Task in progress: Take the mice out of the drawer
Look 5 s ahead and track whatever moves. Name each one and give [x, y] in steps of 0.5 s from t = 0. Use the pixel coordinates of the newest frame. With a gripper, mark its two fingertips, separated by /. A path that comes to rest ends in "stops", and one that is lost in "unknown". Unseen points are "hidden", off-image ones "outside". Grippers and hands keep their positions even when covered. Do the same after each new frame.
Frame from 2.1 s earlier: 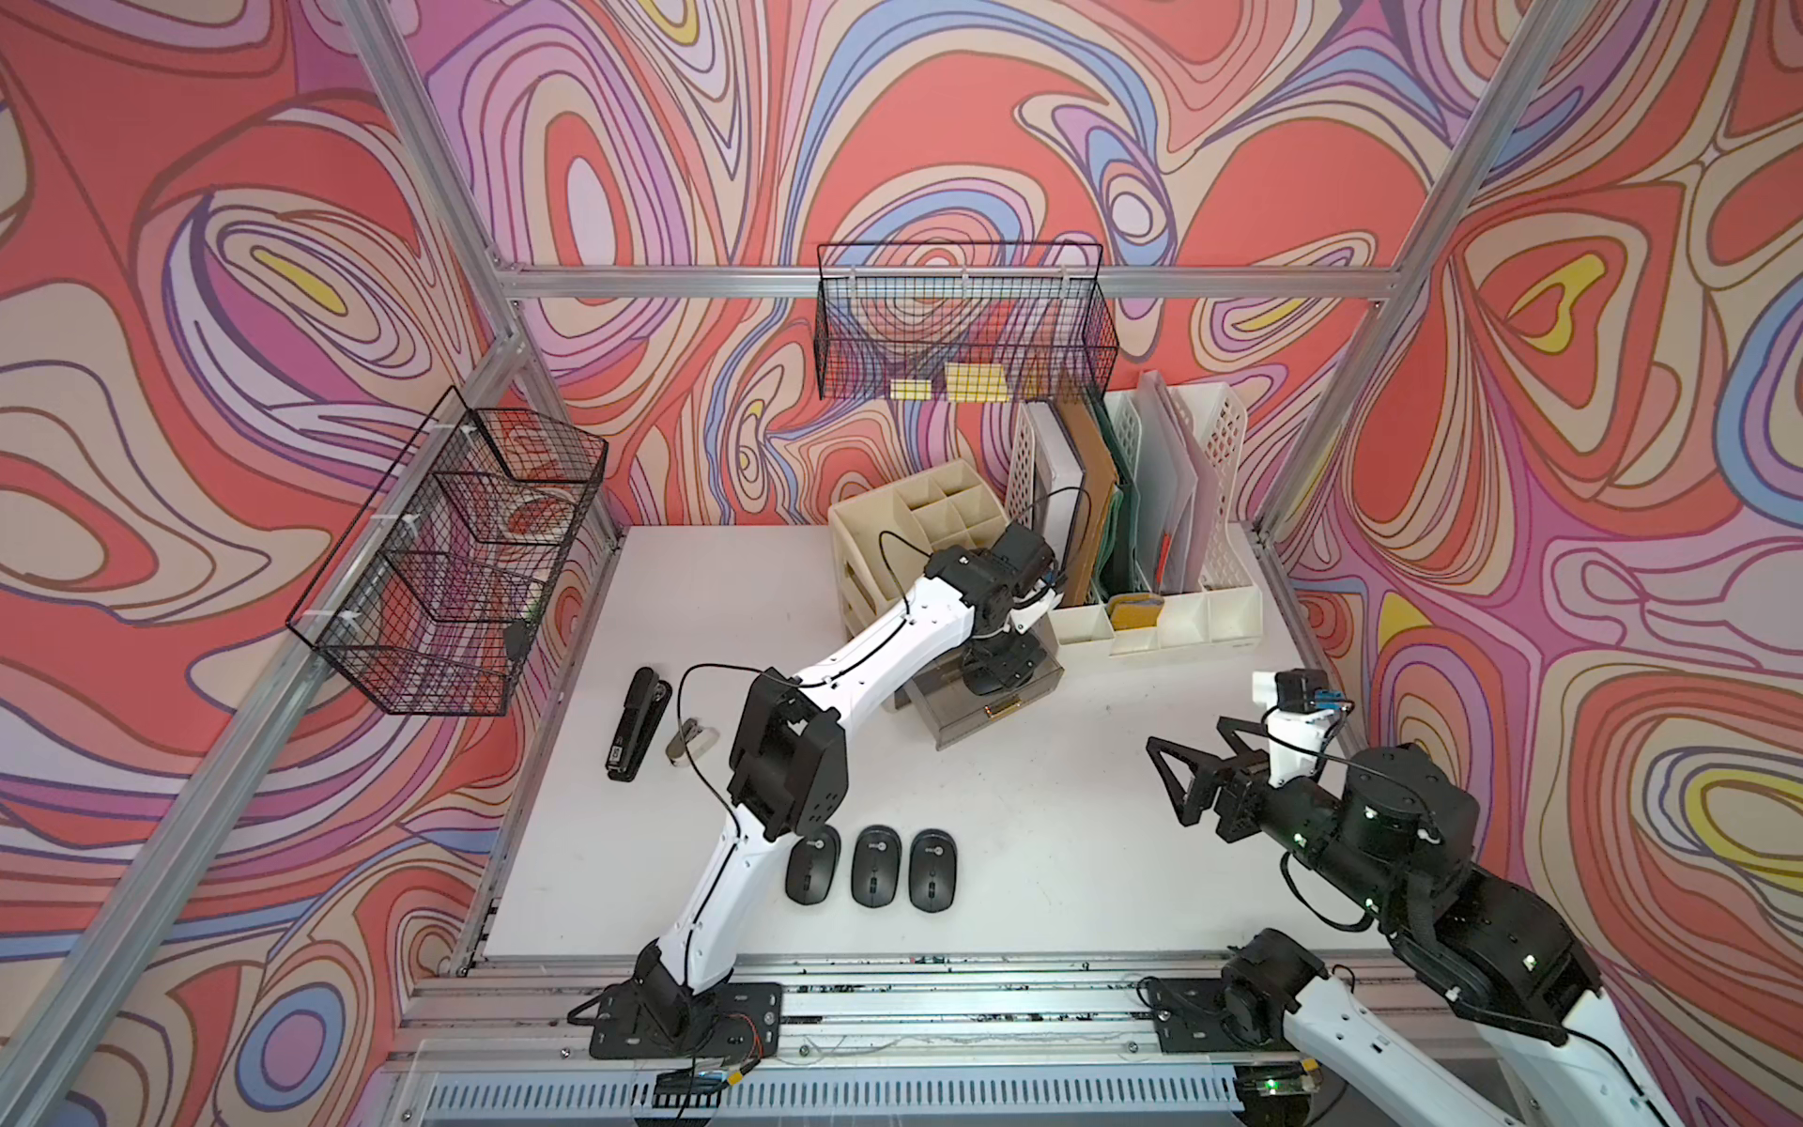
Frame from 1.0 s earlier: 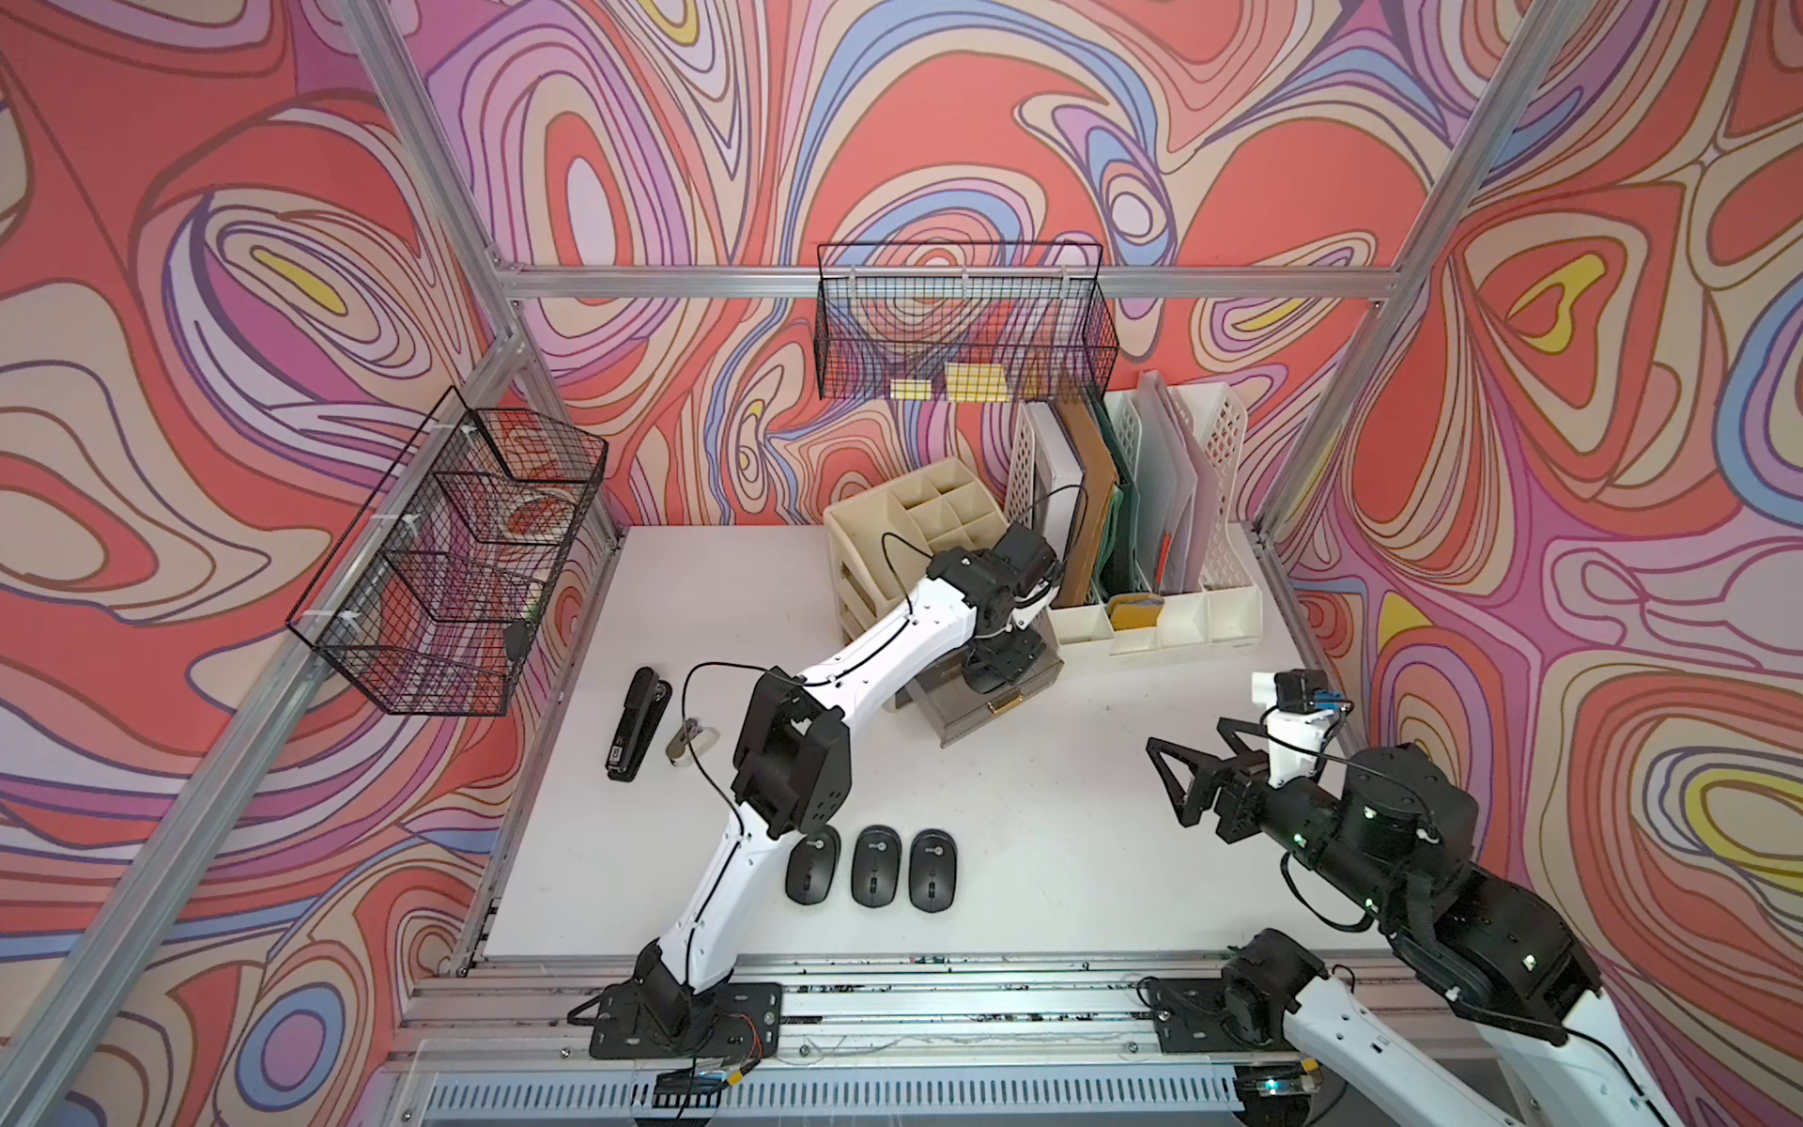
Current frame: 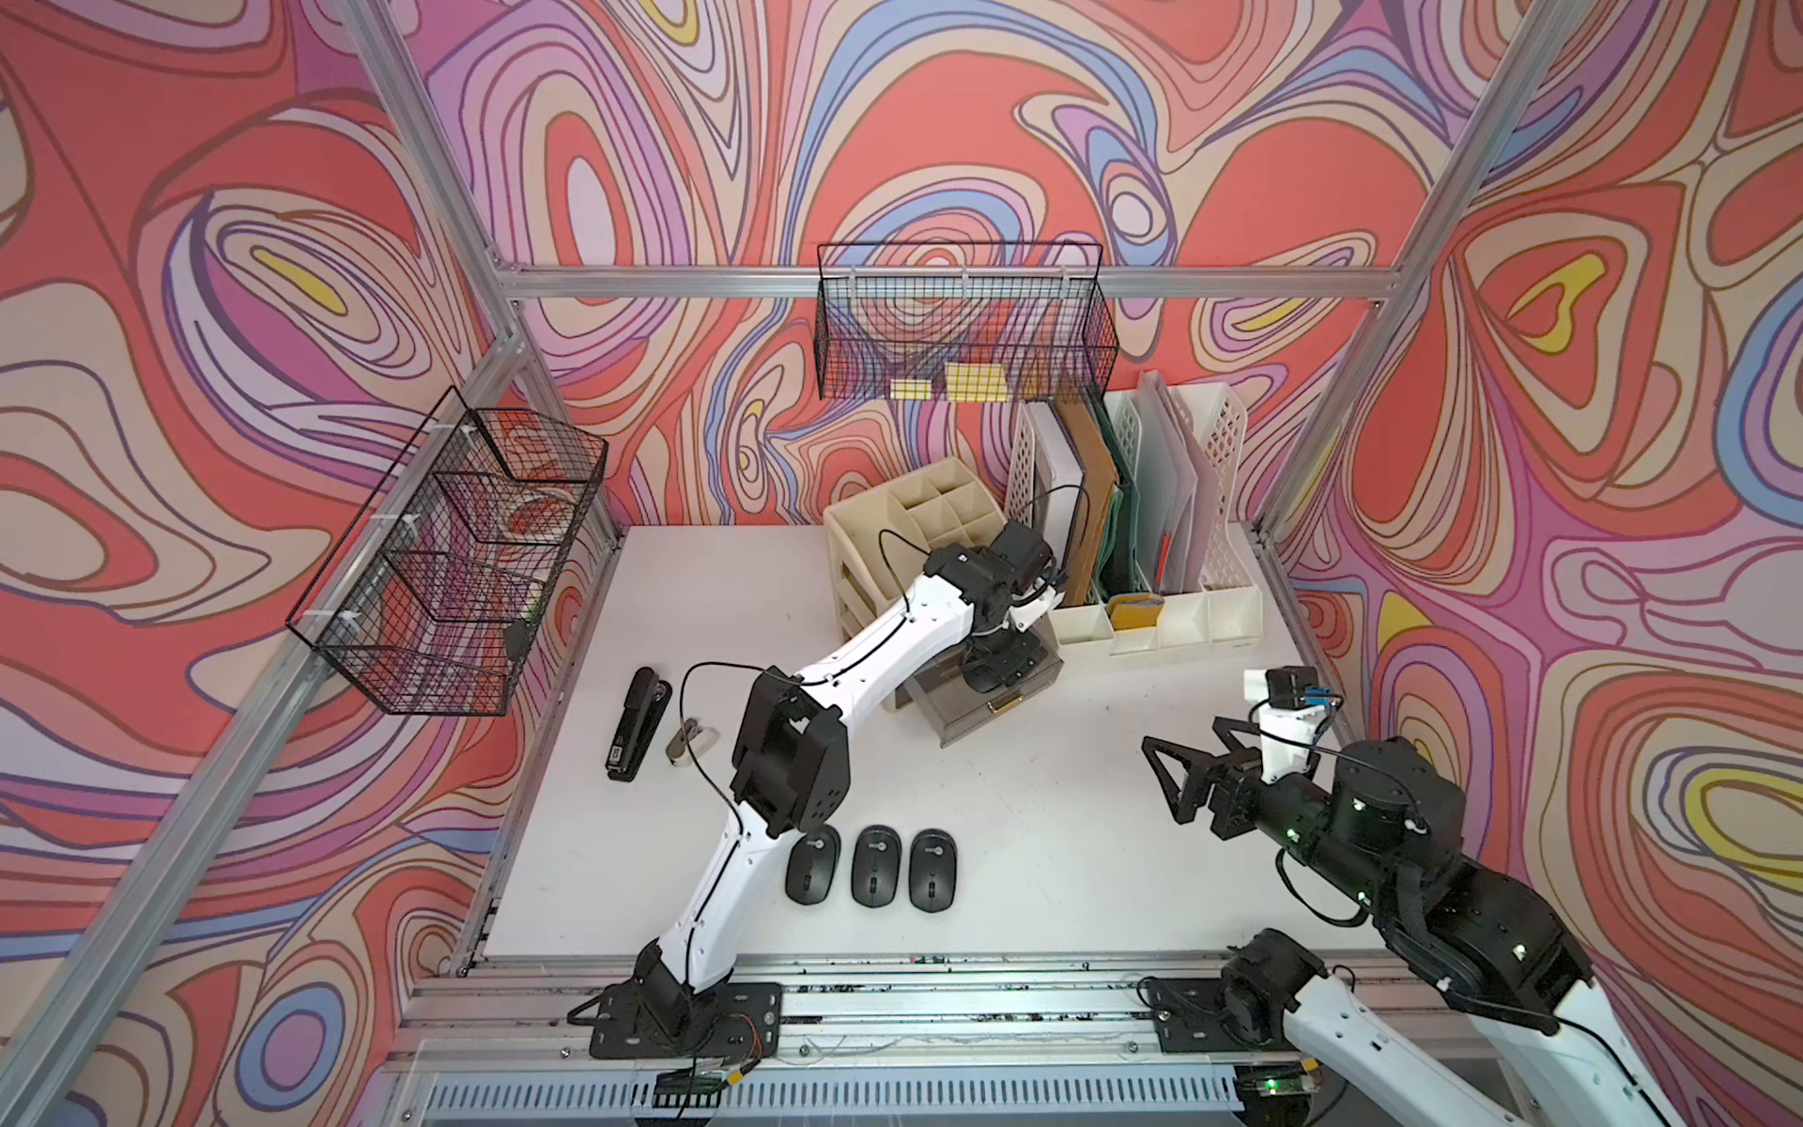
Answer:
black computer mouse: [997, 665] [997, 665] [997, 665] [997, 665] [996, 662] [995, 655] [982, 670] [965, 745] [965, 836] [986, 869] [985, 878]
robot's left gripper: [990, 642]/[1026, 676] [987, 642]/[1024, 677] [982, 638]/[1019, 674] [981, 642]/[1015, 675] [981, 643]/[1012, 673] [984, 633]/[1017, 664] [966, 641]/[1007, 670] [948, 720]/[997, 741] [952, 805]/[1002, 816] [974, 844]/[1024, 850] [962, 866]/[1011, 872]
robot's right gripper: [1144, 742]/[1214, 725] [1144, 742]/[1214, 725] [1145, 742]/[1215, 725] [1144, 742]/[1214, 725] [1139, 742]/[1208, 724] [1138, 745]/[1206, 727] [1135, 757]/[1198, 733] [1106, 803]/[1155, 766] [1108, 846]/[1149, 802] stops

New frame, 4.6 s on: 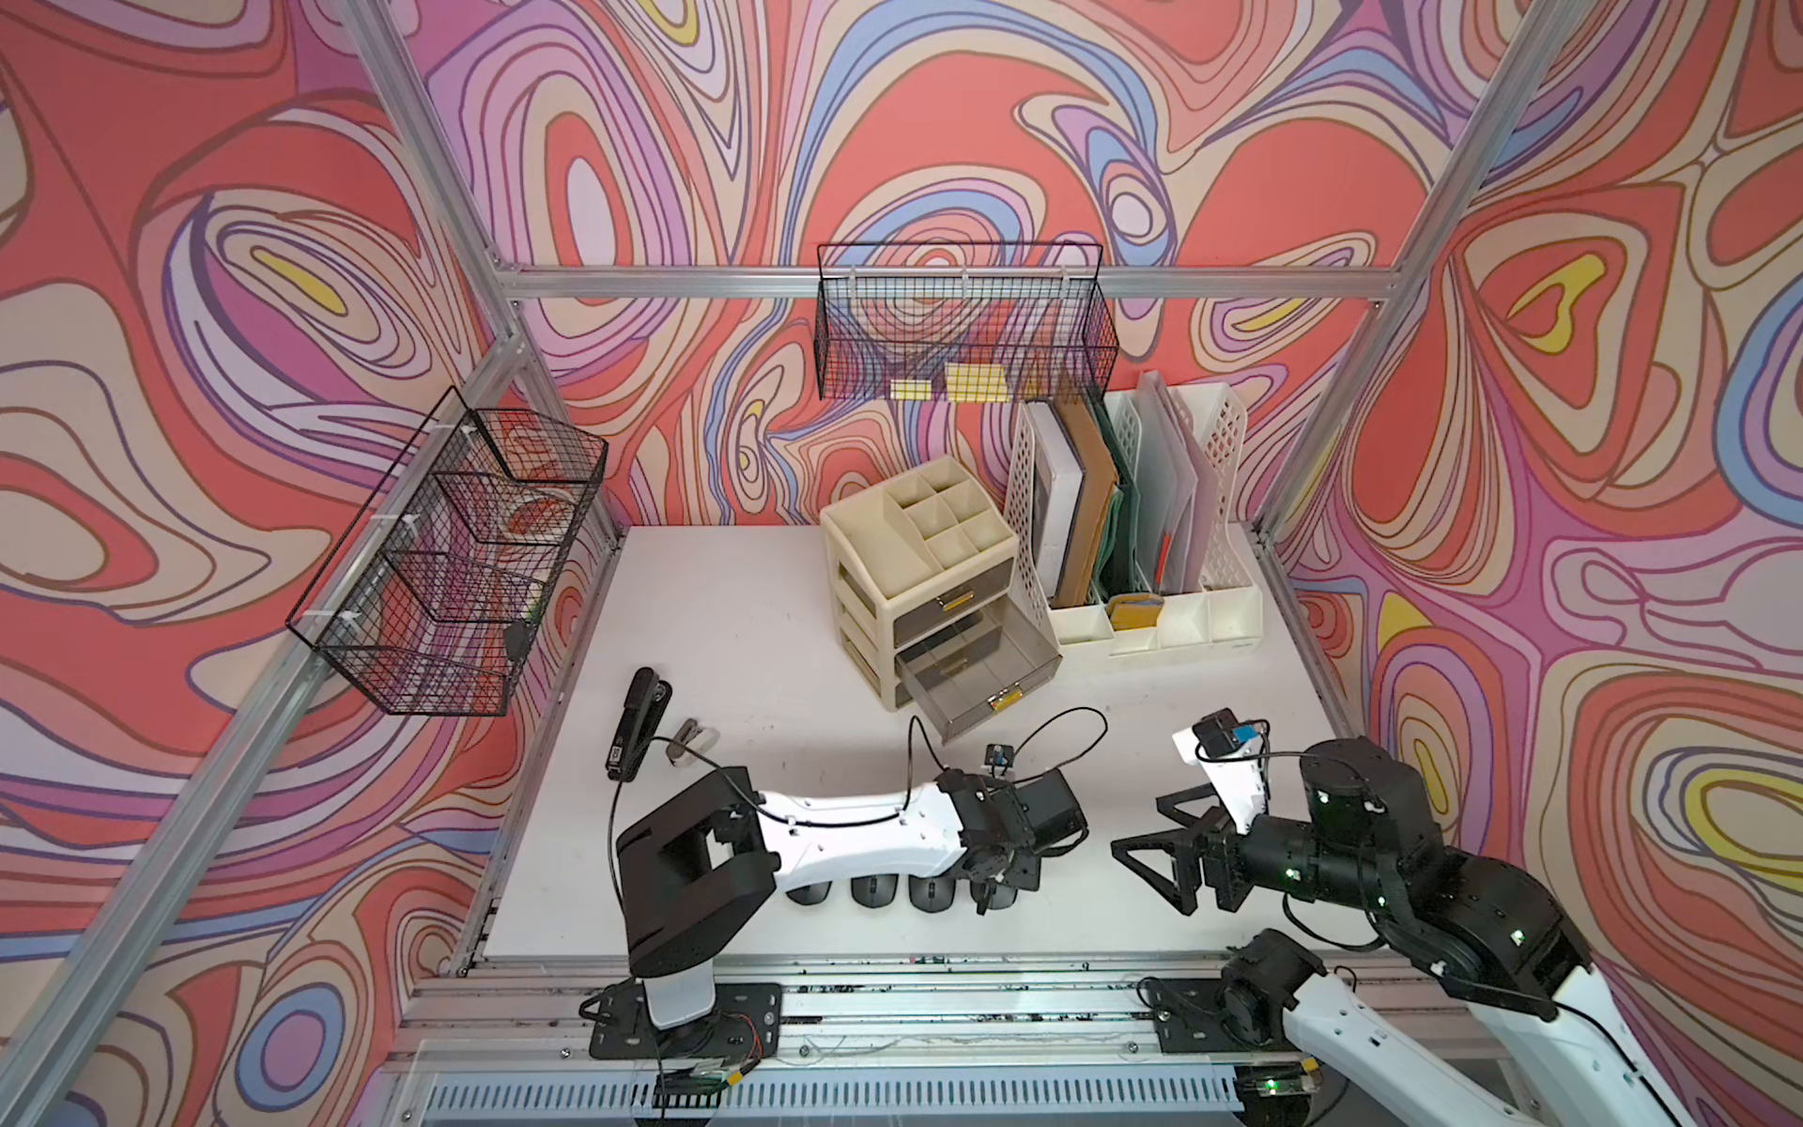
translucent grey drawer with yellow handle: [978, 673] [978, 673] [978, 673] [978, 673] [978, 673] [978, 673] [978, 673] [978, 673] [978, 673] [957, 646] [936, 622]
robot's left gripper: [975, 854]/[1024, 861] [961, 865]/[1009, 871] [956, 866]/[1005, 873] [955, 862]/[1016, 872] [988, 791]/[1068, 817] [941, 635]/[1019, 658] [841, 530]/[912, 535] [820, 536]/[885, 534] stops
robot's right gripper: [1113, 848]/[1158, 806] [1114, 845]/[1160, 805] [1114, 843]/[1161, 804] [1114, 843]/[1161, 804] [1121, 839]/[1165, 798] [1107, 744]/[1156, 726] [1074, 717]/[1116, 725] [1055, 715]/[1071, 723] [1027, 704]/[1029, 705] [989, 666]/[990, 666] [957, 635]/[959, 636]

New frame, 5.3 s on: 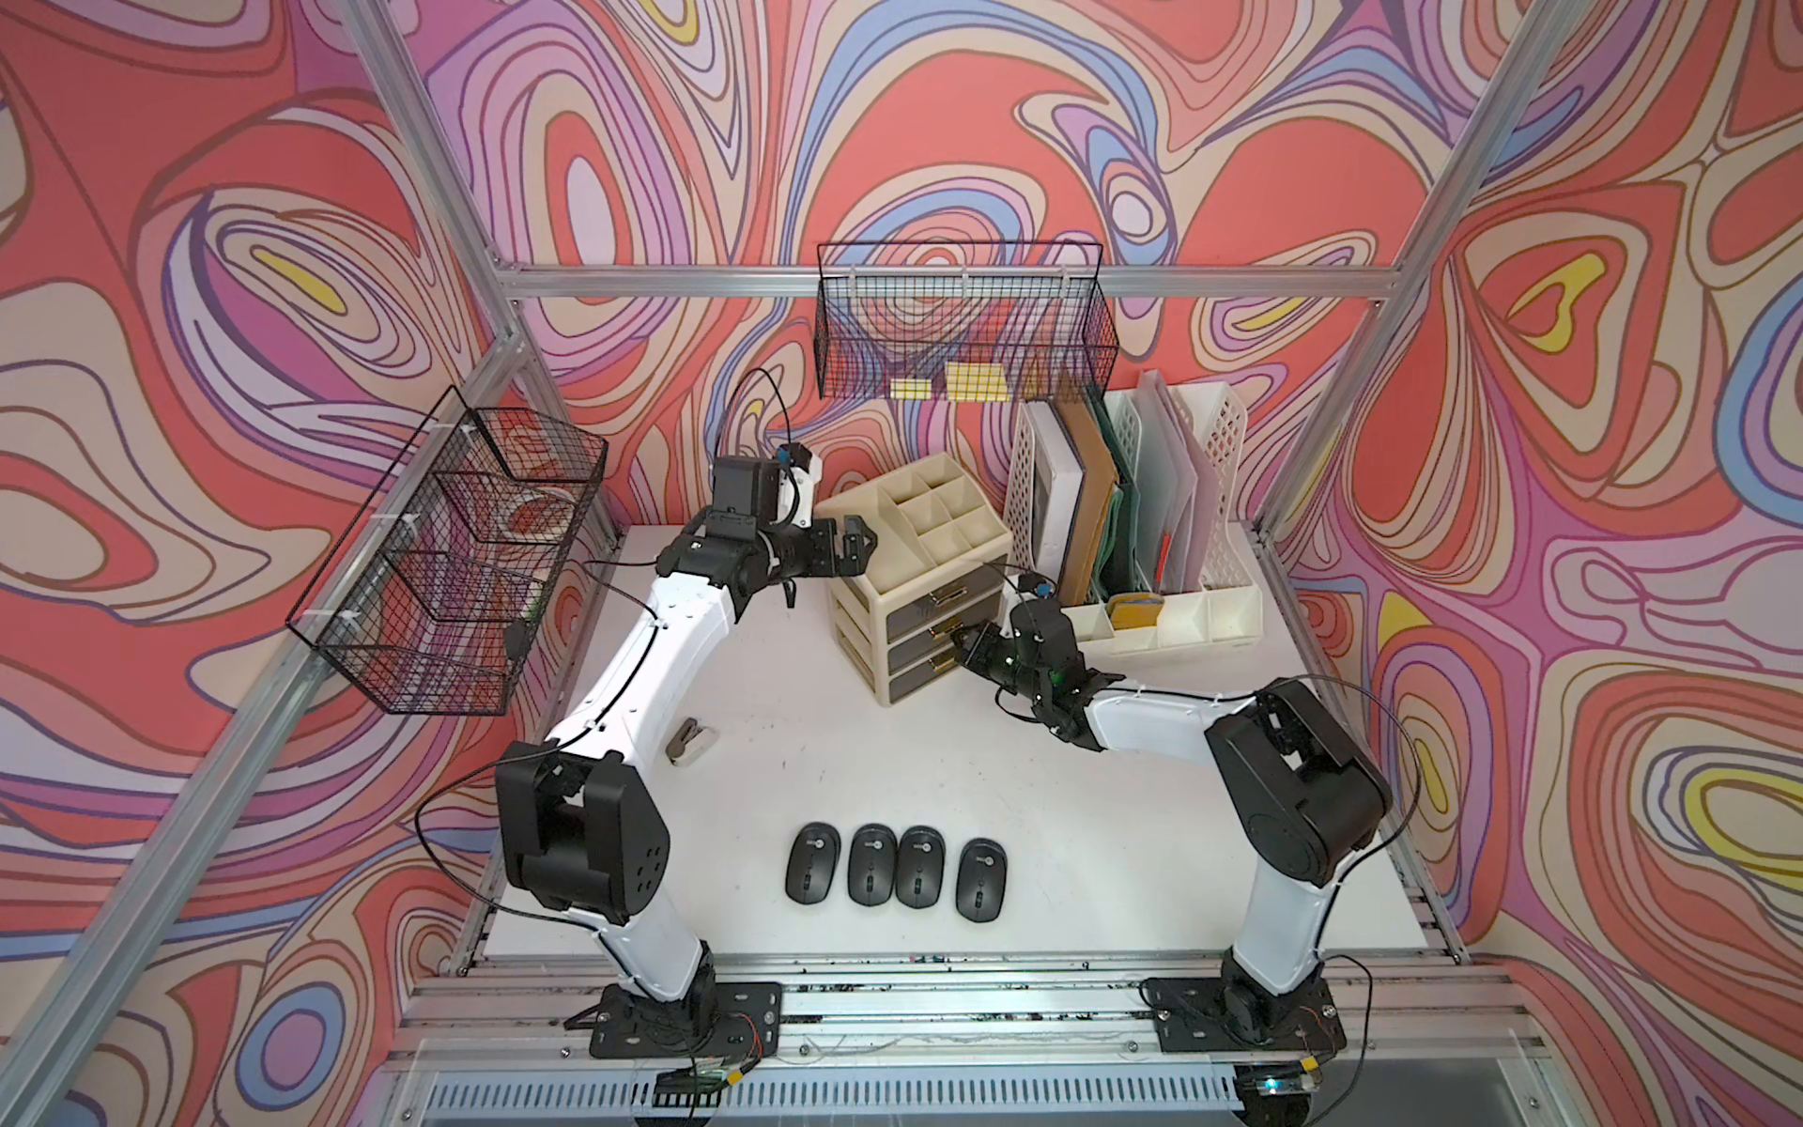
translucent grey drawer with yellow handle: [921, 637] [921, 637] [921, 637] [921, 637] [921, 637] [921, 635] [921, 634] [921, 634] [931, 647] [949, 670] [965, 689]
robot's right gripper: [952, 632]/[953, 633] [974, 645]/[987, 657] [977, 666]/[985, 683] [961, 660]/[965, 678] [949, 653]/[953, 671] [944, 647]/[947, 661] [944, 651]/[946, 663] [944, 647]/[945, 657] [956, 663]/[956, 669] [980, 692]/[981, 698] [996, 712]/[997, 718]

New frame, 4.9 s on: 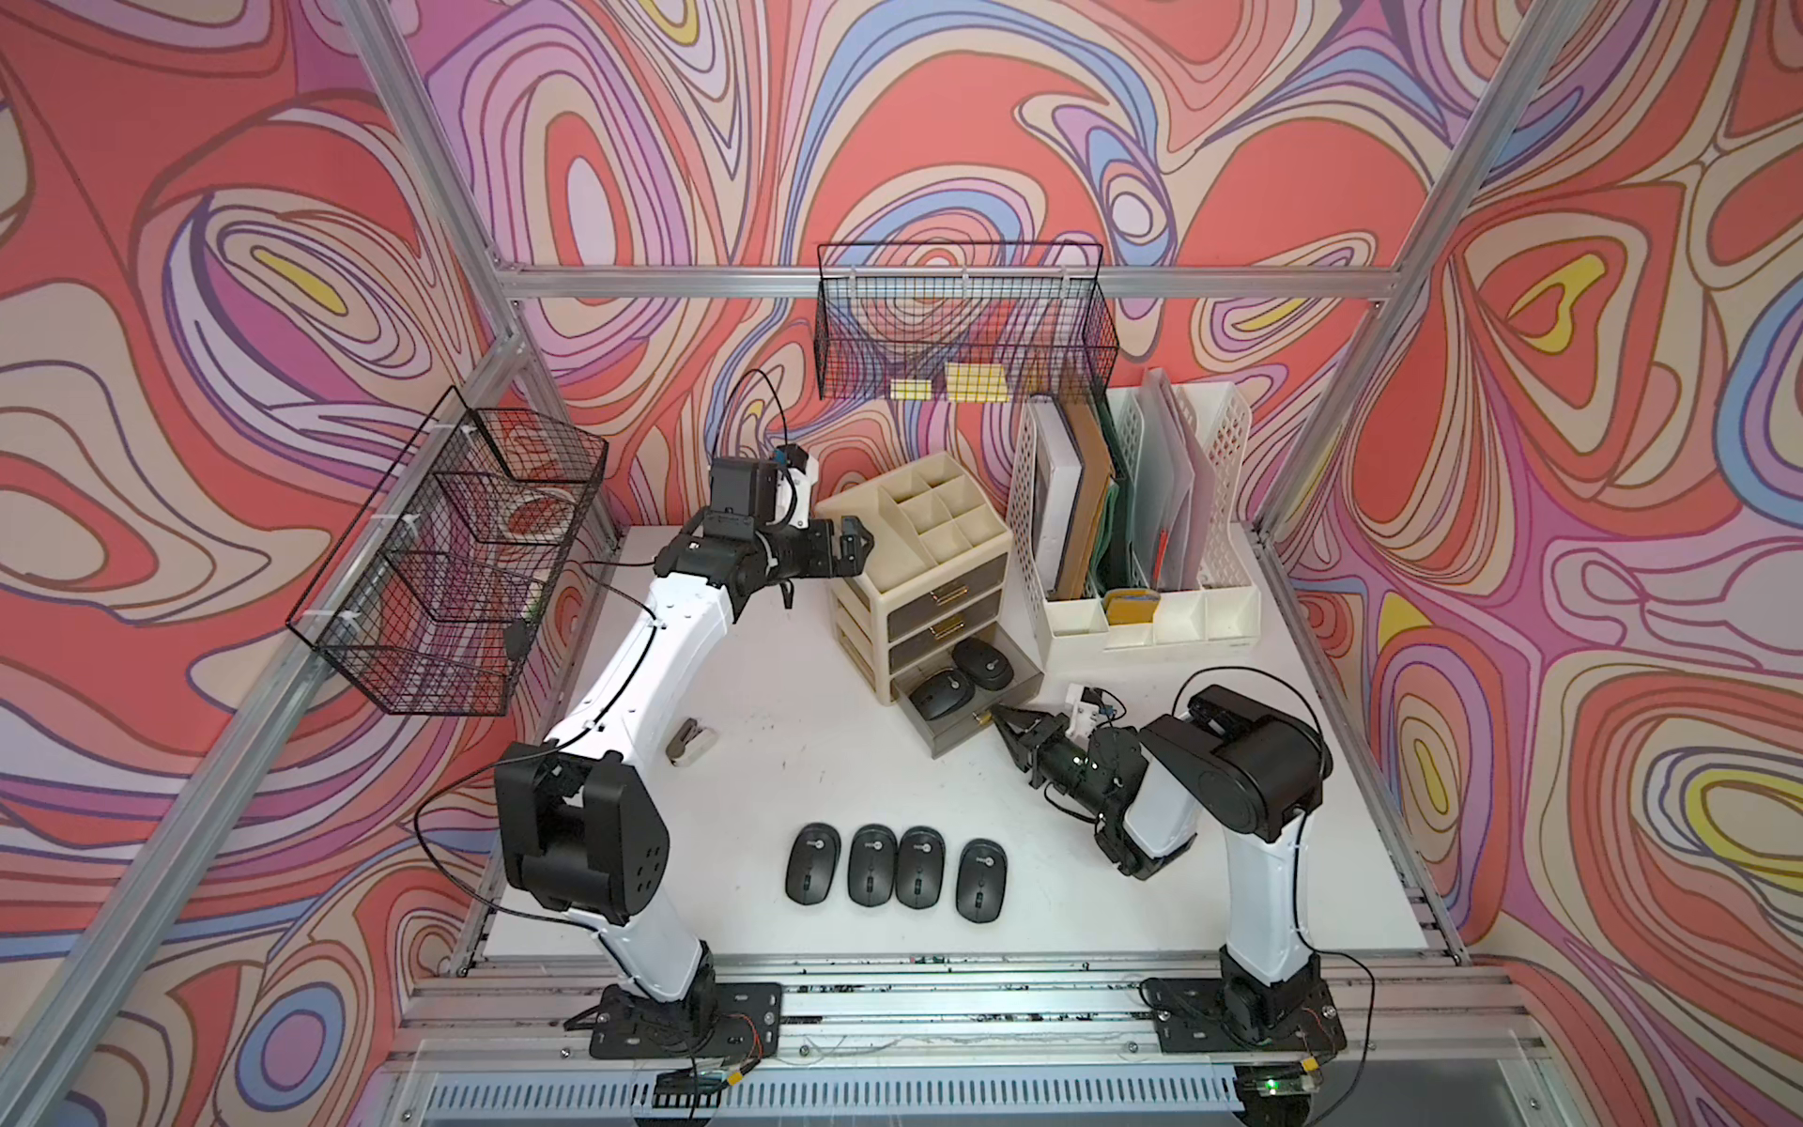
robot's left gripper: [809, 543]/[871, 541] [809, 544]/[871, 541] [800, 537]/[865, 538] [816, 524]/[885, 539] [915, 605]/[976, 654] [949, 680]/[991, 711] [967, 659]/[1003, 686] [953, 665]/[975, 685] [951, 679]/[954, 681] stops
robot's right gripper: [994, 709]/[994, 715] [1002, 719]/[1005, 740] [1011, 728]/[1019, 760] [1015, 692]/[1040, 718] [1054, 714]/[1109, 719] [1092, 746]/[1154, 729] [1109, 762]/[1171, 741] stops

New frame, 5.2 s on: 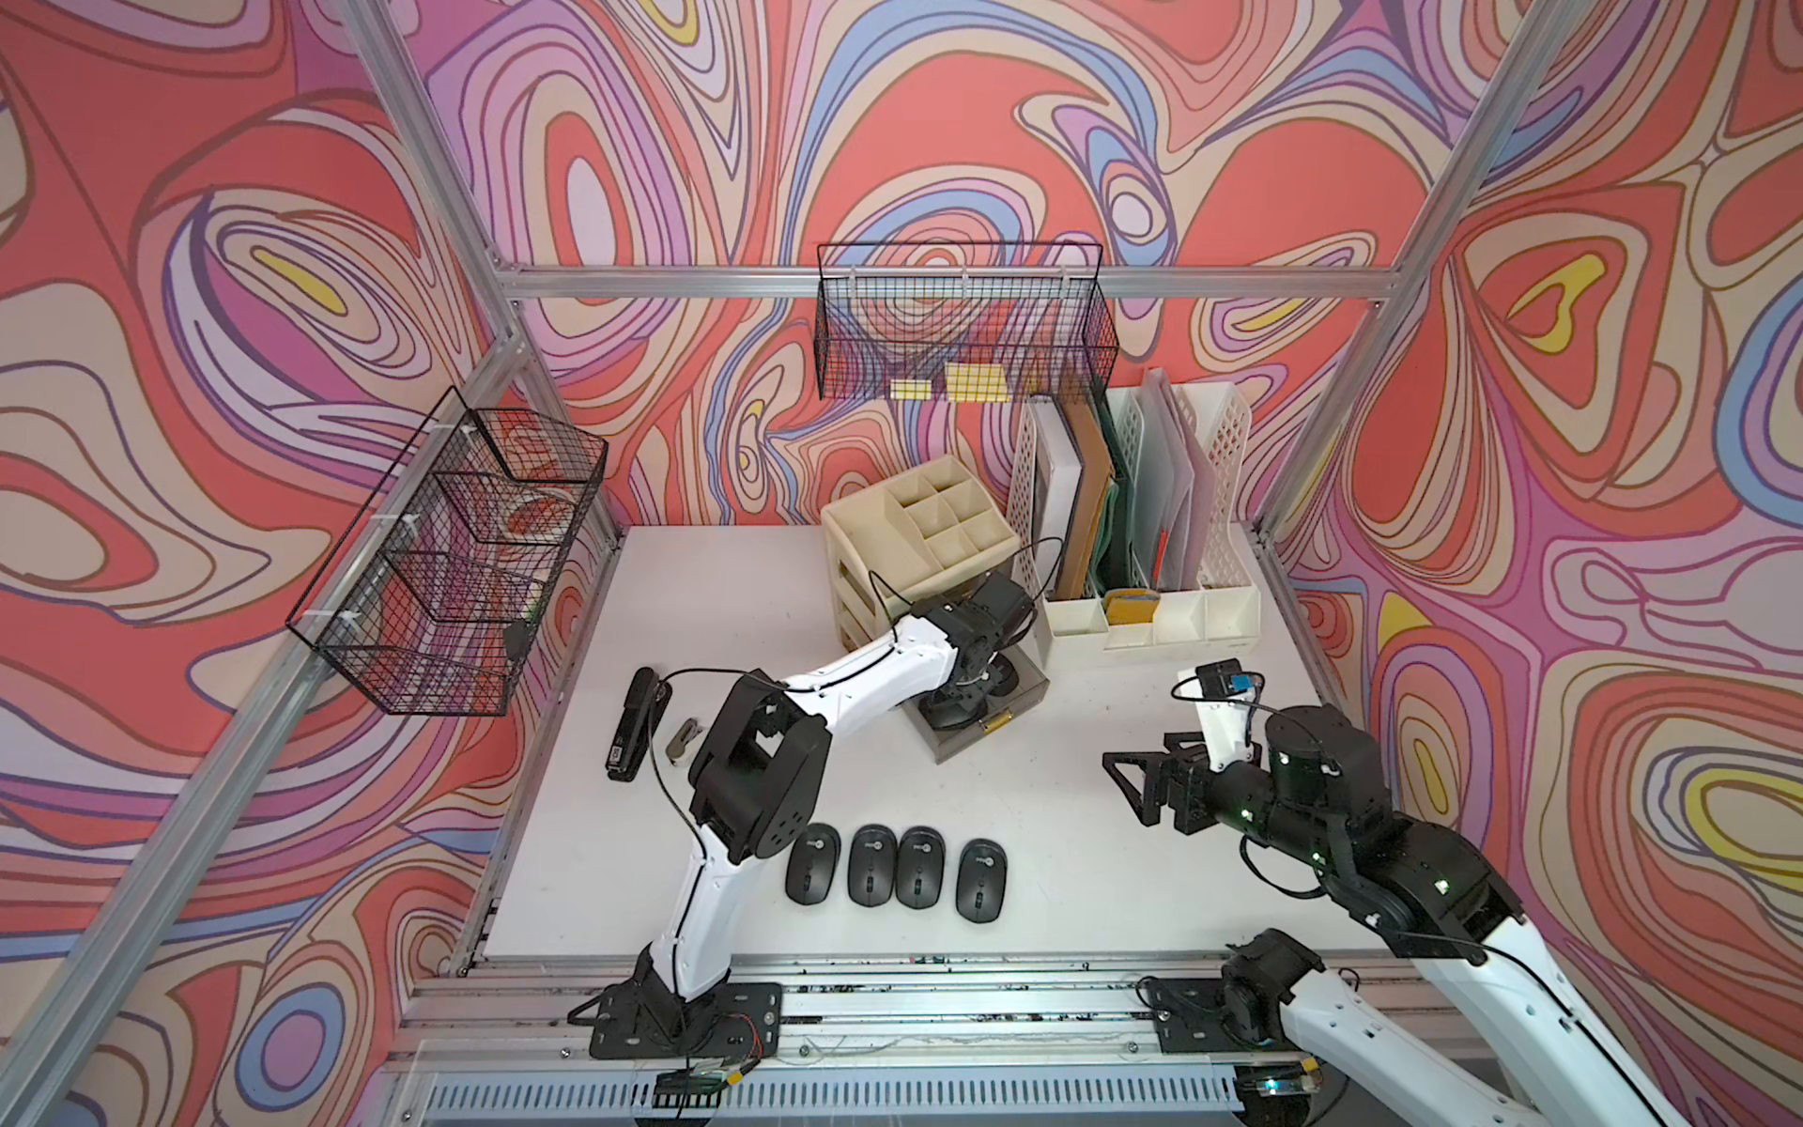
black computer mouse: [952, 704] [952, 704] [952, 704] [958, 702] [961, 698] [961, 691] [963, 700] [967, 737] [986, 785] [1014, 839] [1042, 893]
robot's left gripper: [951, 671]/[958, 678] [952, 665]/[983, 706] [945, 686]/[974, 725] [947, 685]/[979, 721] [948, 691]/[981, 720] [951, 693]/[980, 718] [954, 681]/[984, 710] [952, 693]/[991, 718] [990, 795]/[1040, 809] [1018, 869]/[1068, 881] [1018, 881]/[1066, 892]
robot's right gripper: [1105, 759]/[1165, 741] [1105, 759]/[1165, 741] [1105, 760]/[1165, 742] [1104, 760]/[1165, 742] [1104, 760]/[1165, 742] [1104, 760]/[1165, 742] [1106, 760]/[1166, 742] [1105, 778]/[1158, 753] [1129, 847]/[1169, 803] [1141, 865]/[1180, 817] [1143, 864]/[1183, 817]

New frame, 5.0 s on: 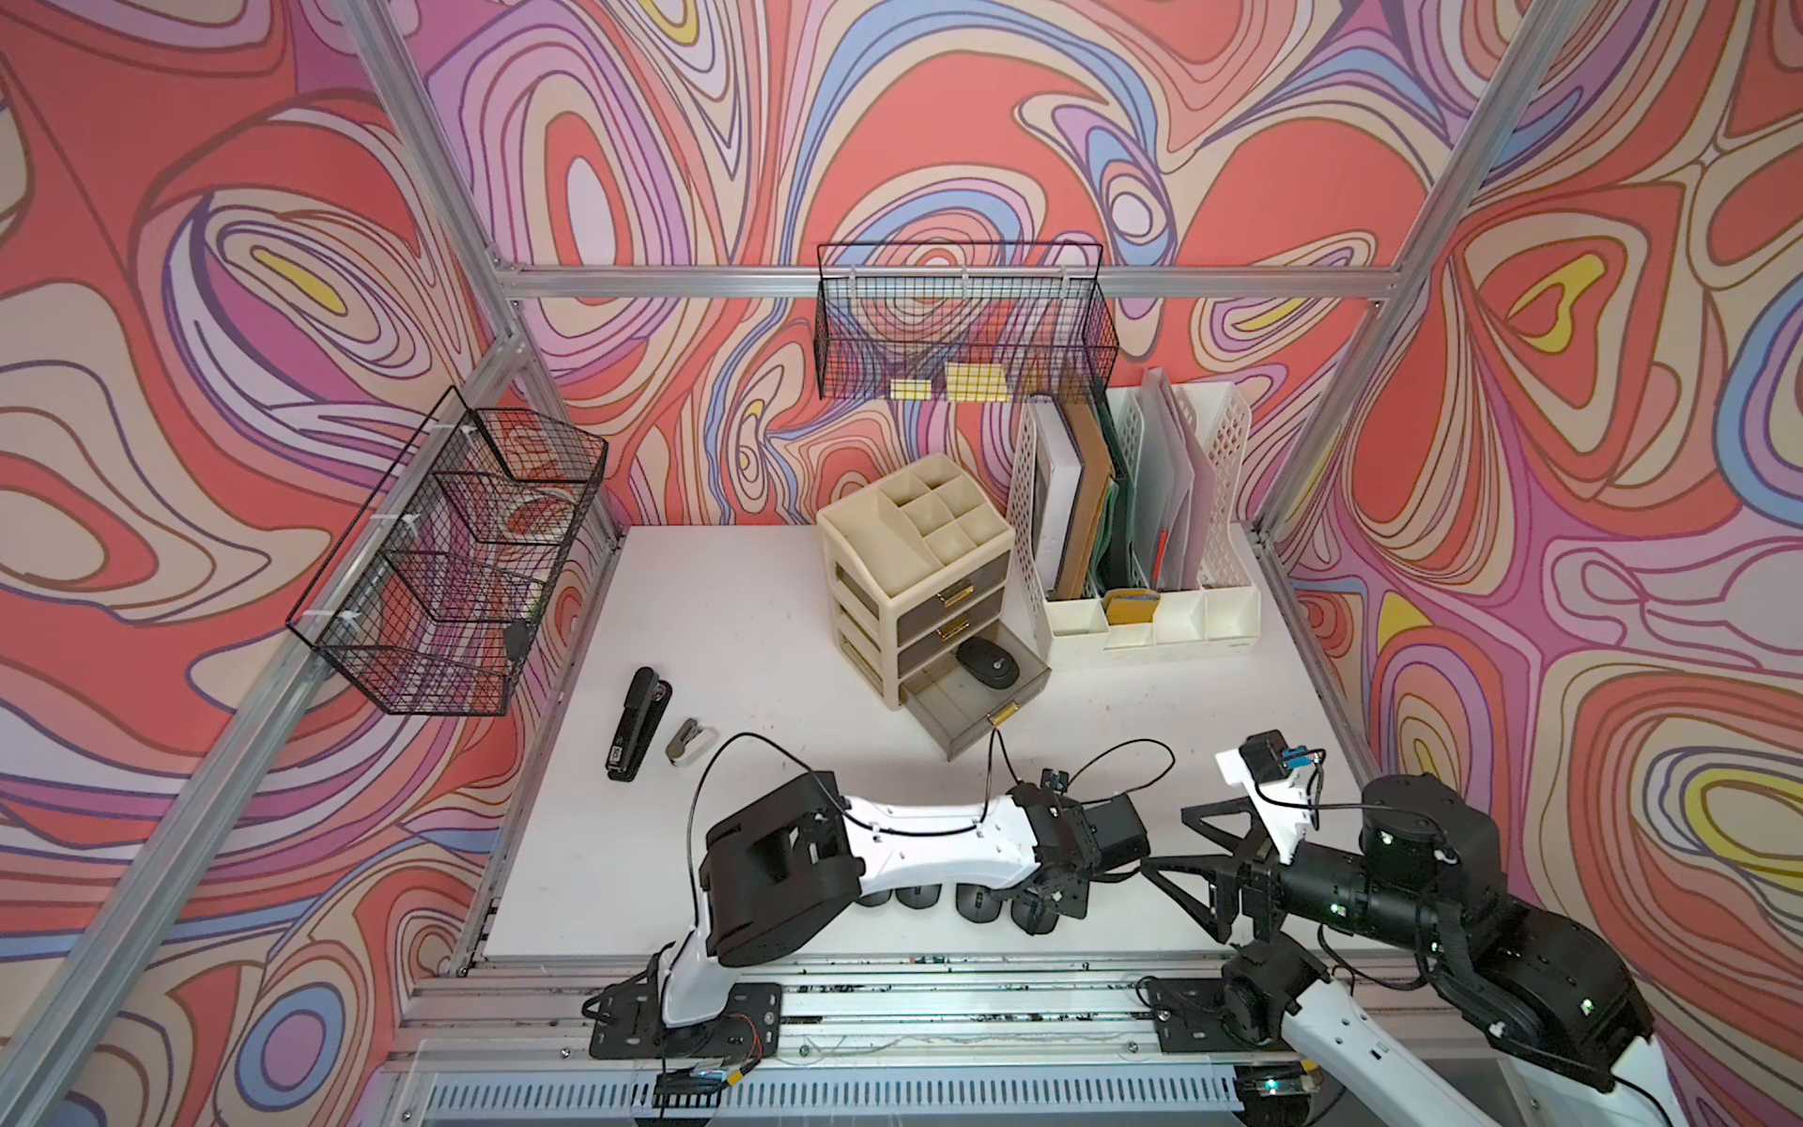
robot's left gripper: [1018, 881]/[1066, 892] [1018, 876]/[1066, 886] [1024, 863]/[1082, 878] [1022, 786]/[1092, 813] [950, 675]/[1017, 717] [883, 633]/[944, 664] [855, 633]/[917, 660] stops
robot's right gripper: [1143, 864]/[1183, 817] [1144, 863]/[1185, 817] [1145, 861]/[1187, 815] [1157, 800]/[1209, 772] [1076, 700]/[1133, 698] [1017, 664]/[1036, 666] [1001, 646]/[1003, 647] [992, 626]/[994, 627] [993, 640]/[995, 641] [1000, 651]/[1002, 652] [1005, 622]/[1008, 622]

